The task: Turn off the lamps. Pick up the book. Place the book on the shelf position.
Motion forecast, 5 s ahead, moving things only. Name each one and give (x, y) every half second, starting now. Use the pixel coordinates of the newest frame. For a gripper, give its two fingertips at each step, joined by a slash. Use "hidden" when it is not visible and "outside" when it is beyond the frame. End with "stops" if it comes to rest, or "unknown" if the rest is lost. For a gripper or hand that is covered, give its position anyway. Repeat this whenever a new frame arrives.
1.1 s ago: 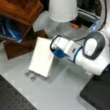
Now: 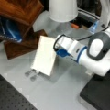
cream-colored book: (46, 55) (46, 51) (47, 46) (47, 39) (47, 30) (48, 18) (47, 8) (42, 5) (37, 2) (33, 1) (31, 1)
gripper: (58, 41)/(58, 42) (58, 37)/(59, 38) (58, 30)/(58, 31) (59, 23)/(59, 24) (61, 14)/(61, 14) (61, 0)/(62, 1) outside outside outside outside outside

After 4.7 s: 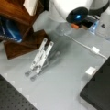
cream-colored book: (32, 1) (31, 1) (31, 1) (32, 3) (33, 5) (33, 7) stops
gripper: outside outside outside outside outside outside outside outside/(70, 2) (59, 9)/(74, 21) (58, 17)/(73, 27) (61, 26)/(76, 35)

